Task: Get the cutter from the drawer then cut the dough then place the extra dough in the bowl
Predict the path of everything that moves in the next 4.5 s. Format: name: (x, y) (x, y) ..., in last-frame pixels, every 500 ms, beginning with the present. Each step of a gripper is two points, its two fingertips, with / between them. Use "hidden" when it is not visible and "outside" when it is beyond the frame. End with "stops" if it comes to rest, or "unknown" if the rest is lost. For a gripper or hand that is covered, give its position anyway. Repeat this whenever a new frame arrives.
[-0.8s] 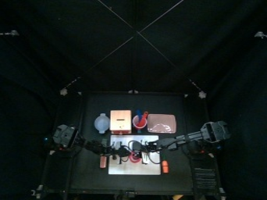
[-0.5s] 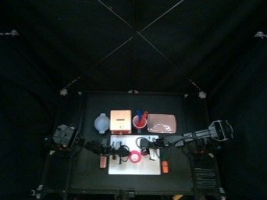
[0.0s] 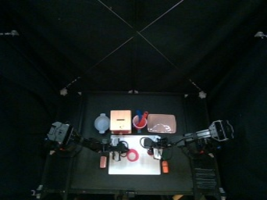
pink dough ring: (133, 155) (133, 155) (133, 155) (133, 156) (133, 155) (131, 149) (121, 129) (104, 120) (102, 122) (102, 122)
robot's left gripper: (128, 147)/(128, 152) (129, 147)/(129, 153) (131, 145)/(130, 153) (132, 146)/(130, 154) (131, 149)/(129, 154) (131, 144)/(130, 150) (120, 125)/(121, 130) (101, 116)/(103, 121) (102, 118)/(105, 124) (103, 111)/(107, 118)
robot's right gripper: (148, 153)/(148, 150) (147, 156)/(147, 147) (145, 154)/(145, 144) (145, 153)/(146, 144) (145, 153)/(146, 144) (146, 154)/(146, 145) (146, 153)/(146, 144) (145, 153)/(145, 144) (145, 153)/(145, 144) (143, 151)/(143, 141)

